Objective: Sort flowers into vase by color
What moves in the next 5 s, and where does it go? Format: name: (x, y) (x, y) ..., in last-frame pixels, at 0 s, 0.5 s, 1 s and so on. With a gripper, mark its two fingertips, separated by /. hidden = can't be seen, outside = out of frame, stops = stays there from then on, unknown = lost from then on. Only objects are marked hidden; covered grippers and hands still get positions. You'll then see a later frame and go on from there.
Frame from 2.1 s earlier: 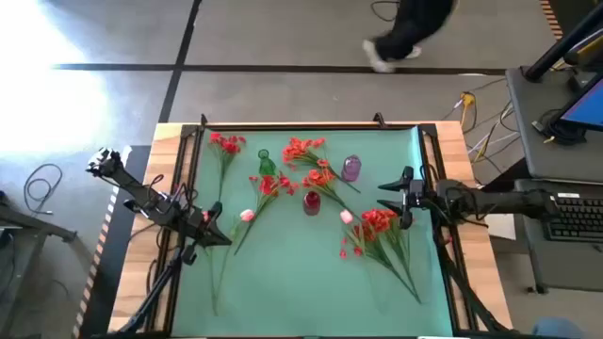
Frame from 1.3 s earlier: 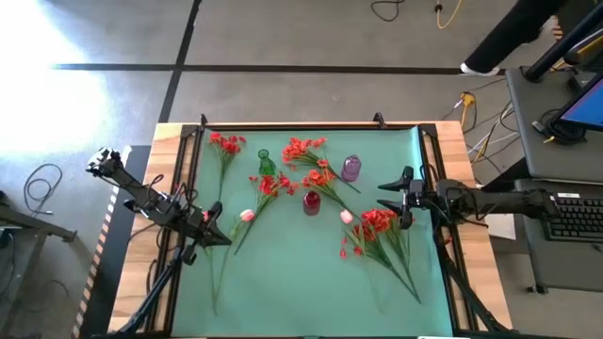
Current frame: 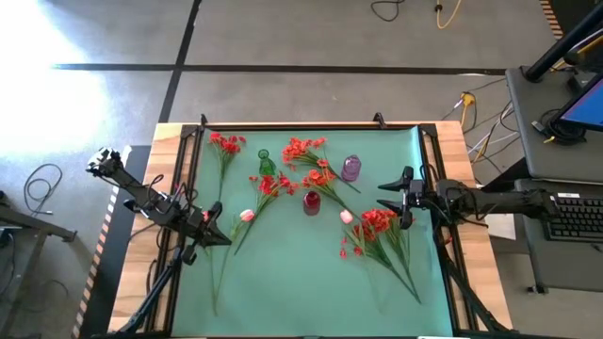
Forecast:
robot's left gripper: (230, 244)/(230, 244) (230, 244)/(230, 244) (225, 226)/(225, 226) (206, 203)/(206, 203) (219, 212)/(219, 212) (241, 219)/(241, 219) (244, 216)/(244, 216) (248, 228)/(248, 228) (246, 235)/(246, 235) stops
robot's right gripper: (376, 202)/(377, 190) (376, 202)/(377, 190) (376, 200)/(377, 189) (377, 194)/(378, 185) (377, 193)/(378, 183) (378, 193)/(377, 184) (371, 207)/(376, 200) (372, 241)/(380, 234) (367, 262)/(380, 253) (363, 269)/(373, 262) (366, 266)/(369, 263)

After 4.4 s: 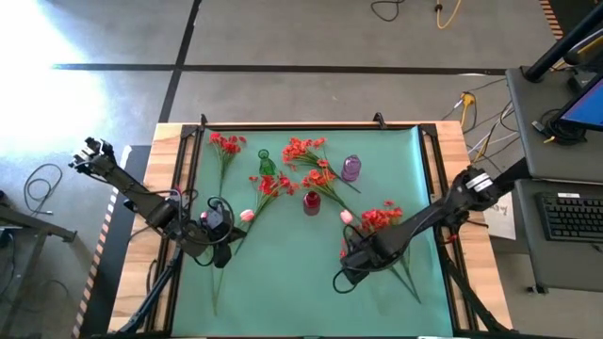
pink tulip: (359, 250) (358, 250) (358, 250) (357, 243) (354, 211) (334, 187) (334, 160) (355, 115) (368, 114) (364, 117) (360, 120)
robot's left gripper: (246, 235)/(246, 235) (245, 235)/(245, 235) (245, 235)/(245, 235) (245, 235)/(245, 235) (246, 235)/(246, 235) (252, 238)/(252, 238) (256, 220)/(256, 220) (259, 209)/(259, 209) stops
robot's right gripper: (363, 269)/(373, 261) (365, 267)/(370, 263) (367, 264)/(367, 264) (376, 257)/(376, 257) (364, 219)/(364, 219) (323, 203)/(323, 203) (323, 162)/(324, 162) (351, 127)/(351, 127) (365, 130)/(365, 130) (361, 134)/(361, 134) (357, 138)/(357, 138)

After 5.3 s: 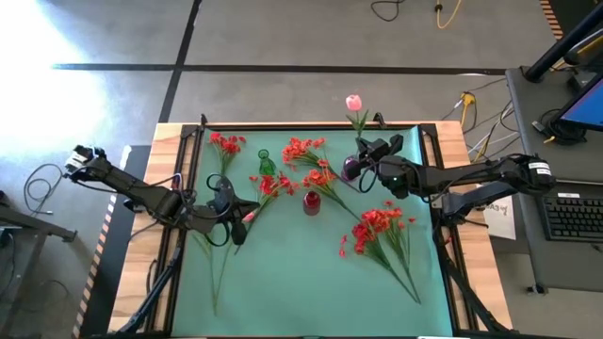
pink tulip: (357, 121) (353, 124) (348, 126) stops
red flower bunch: (264, 200) (264, 200) (264, 200) (264, 200) (264, 200) (264, 200) (264, 200) (264, 200) (264, 200) (267, 201) (273, 185)
robot's left gripper: (259, 205)/(259, 205) (259, 205)/(259, 205) (260, 209)/(260, 209) (265, 220)/(265, 220) (266, 234)/(266, 234) (268, 218)/(271, 220) (261, 207)/(268, 212) (258, 204)/(264, 209) (261, 206)/(266, 210) (264, 209)/(264, 209) (266, 197)/(266, 197)
robot's right gripper: (357, 138)/(358, 138) (356, 143)/(364, 138) (352, 164)/(361, 156) (367, 176)/(376, 168) (371, 188)/(381, 177) stops

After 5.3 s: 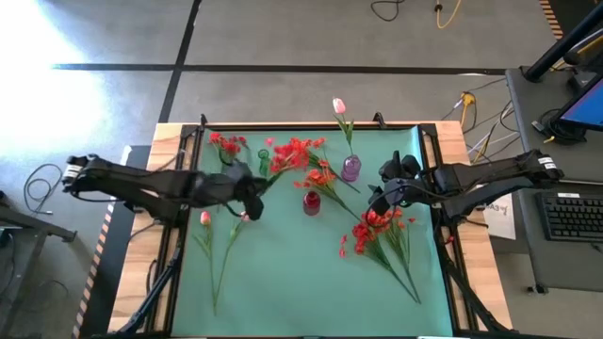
red flower bunch: (277, 169) (264, 142) (249, 117) (258, 115) (260, 117) (262, 120) (271, 131) stops
robot's left gripper: (270, 181)/(270, 181) (265, 152)/(265, 152) (254, 127)/(254, 127) (261, 128)/(261, 128) (261, 130)/(261, 130) (261, 130)/(263, 134) (259, 134)/(262, 140) (256, 165)/(258, 169) (248, 186)/(250, 189) (251, 200)/(253, 204) (254, 206)/(256, 210)
robot's right gripper: (370, 186)/(380, 174) (366, 185)/(376, 174) (365, 185)/(375, 174) (365, 185)/(375, 174) (365, 186)/(375, 173) (365, 186)/(375, 173) (364, 187)/(375, 174) (361, 203)/(370, 189) (349, 205)/(356, 191) (338, 207)/(343, 192) (336, 205)/(341, 193)

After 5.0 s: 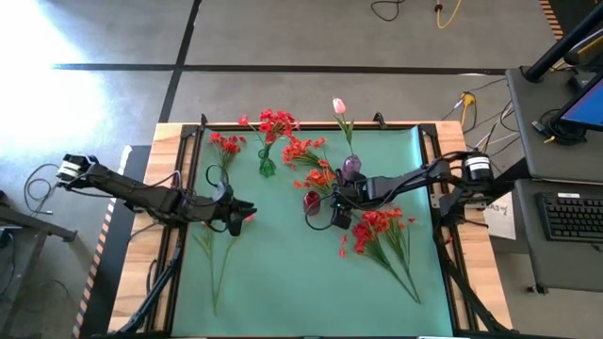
orange flower bunch: (326, 186) (325, 190) (321, 172) (323, 163) (325, 156) (323, 152) (313, 155) (305, 157) (305, 162) (310, 177) (311, 173)
robot's right gripper: (336, 205)/(341, 193) (338, 197)/(338, 196) (335, 186)/(336, 185) (323, 171)/(324, 170) (326, 167)/(326, 166) (312, 168)/(313, 166) (307, 170)/(307, 169) (304, 173)/(304, 172) (302, 177)/(304, 172) (300, 186)/(305, 173) (318, 192)/(324, 175)

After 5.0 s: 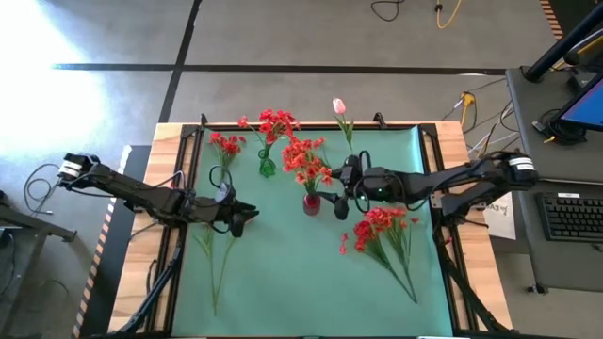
red flower bunch: (374, 251) (374, 251) (374, 251) (372, 252) (369, 253) (360, 255) (336, 251) (310, 238) (305, 231) stops
robot's left gripper: (256, 209)/(258, 213) (260, 220)/(262, 225) (265, 223)/(267, 228) (265, 226)/(267, 232) (265, 225)/(267, 230) (265, 224)/(267, 230) (272, 236)/(271, 243) (280, 233)/(278, 248) (294, 229)/(292, 248) (318, 225)/(318, 245) (321, 237)/(321, 238)
robot's right gripper: (318, 192)/(324, 175) (339, 216)/(345, 201) (364, 251)/(371, 236) (381, 272)/(391, 257) (377, 271)/(384, 261) (377, 266)/(378, 266) (349, 265)/(349, 264) (316, 245)/(315, 244) (313, 240)/(313, 239) stops

